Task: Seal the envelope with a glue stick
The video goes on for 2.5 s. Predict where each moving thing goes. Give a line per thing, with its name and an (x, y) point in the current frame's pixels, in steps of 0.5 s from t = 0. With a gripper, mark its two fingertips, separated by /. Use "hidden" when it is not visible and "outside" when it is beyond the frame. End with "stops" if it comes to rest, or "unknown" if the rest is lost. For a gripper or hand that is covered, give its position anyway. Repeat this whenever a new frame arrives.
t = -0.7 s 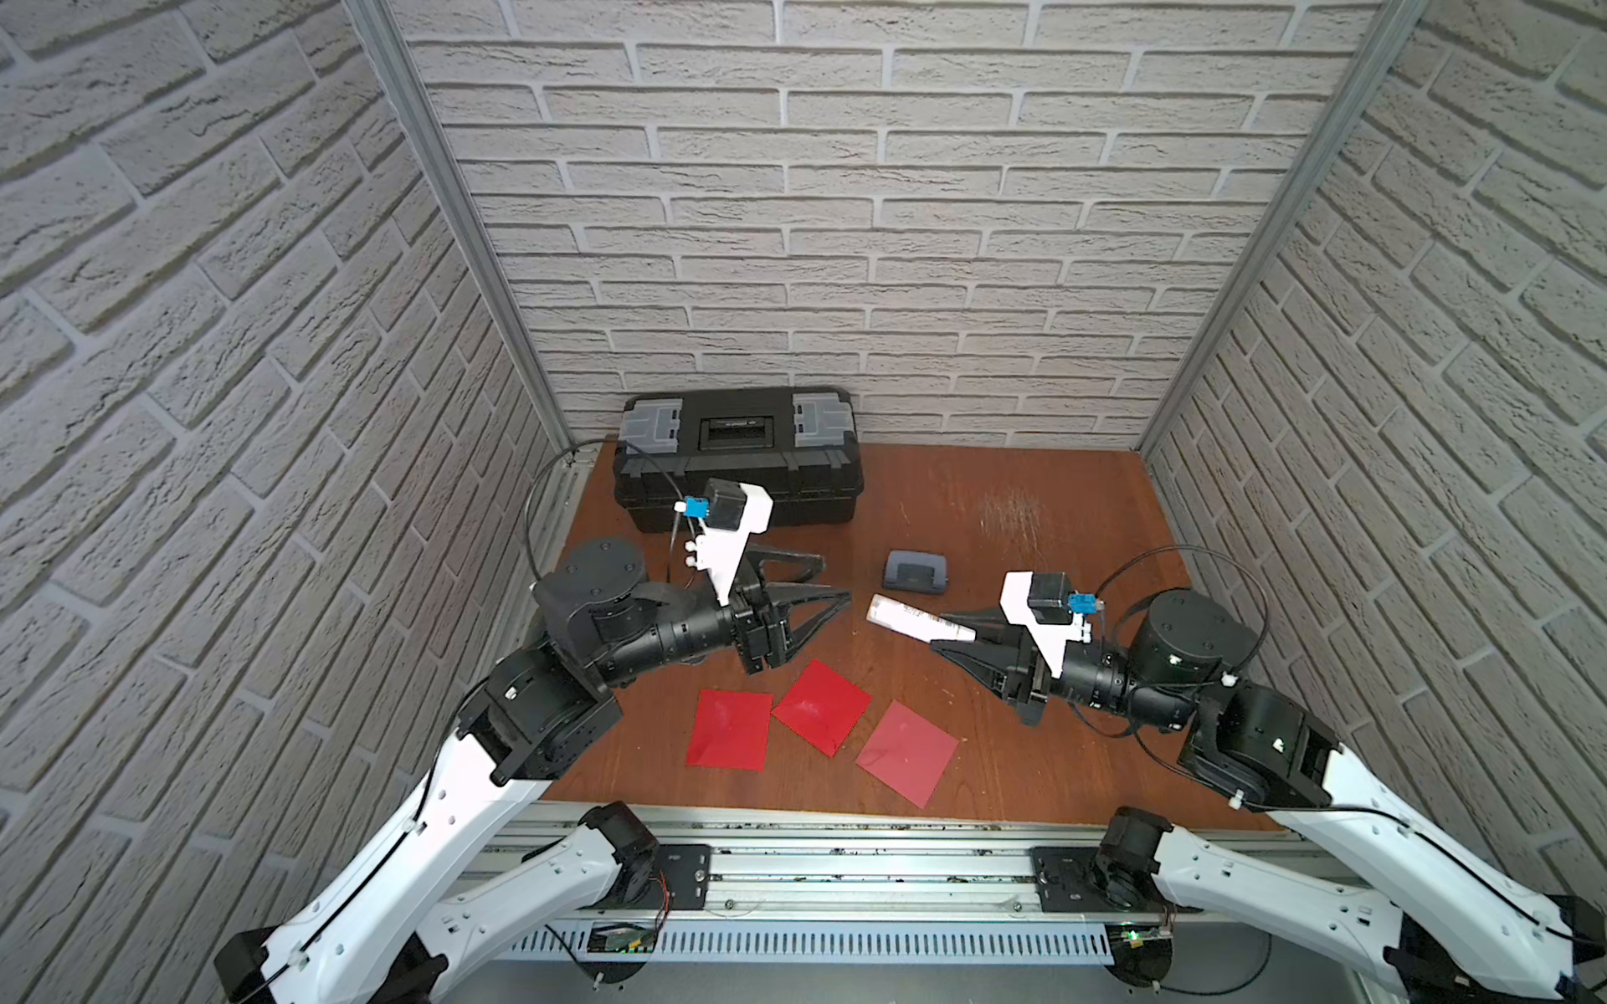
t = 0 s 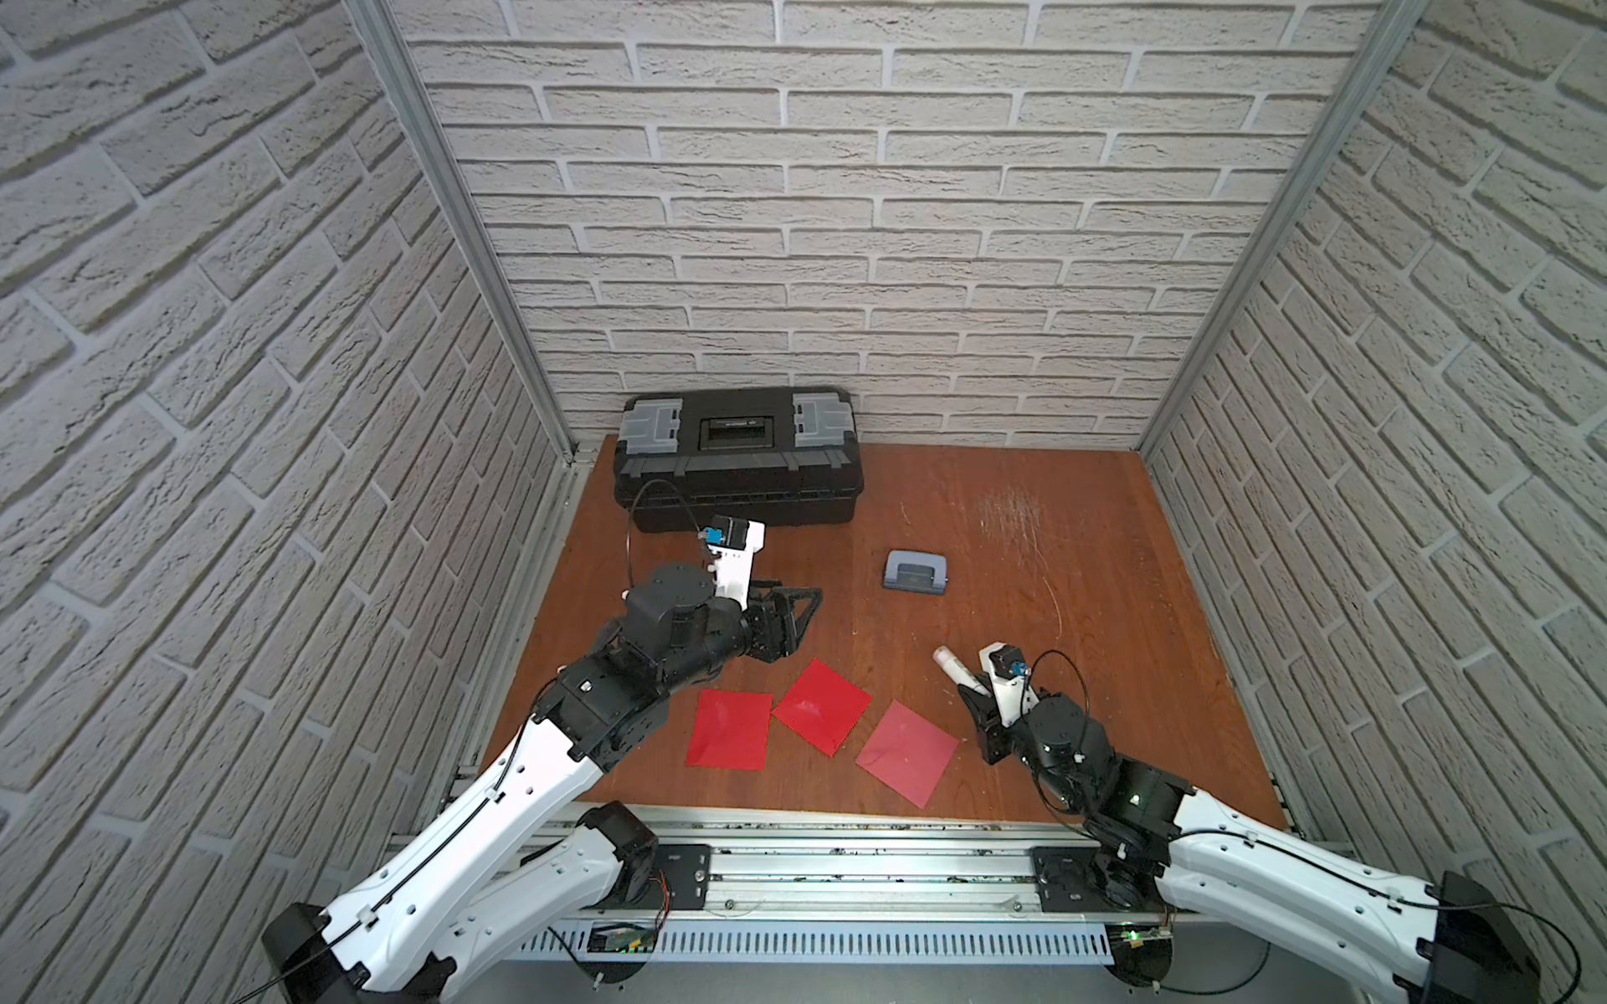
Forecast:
white glue stick: (959, 675) (964, 685) (962, 703) stops
robot's left gripper: (785, 587)/(819, 594) (776, 585)/(810, 589) (673, 589)/(734, 580) (594, 645)/(656, 633) (599, 603)/(657, 595) (605, 588)/(662, 581)
robot's right gripper: (958, 687)/(969, 681) (957, 689)/(973, 684) (972, 621)/(1013, 615) (1013, 596)/(1074, 596) (1022, 584)/(1079, 583) (1011, 579)/(1066, 575)

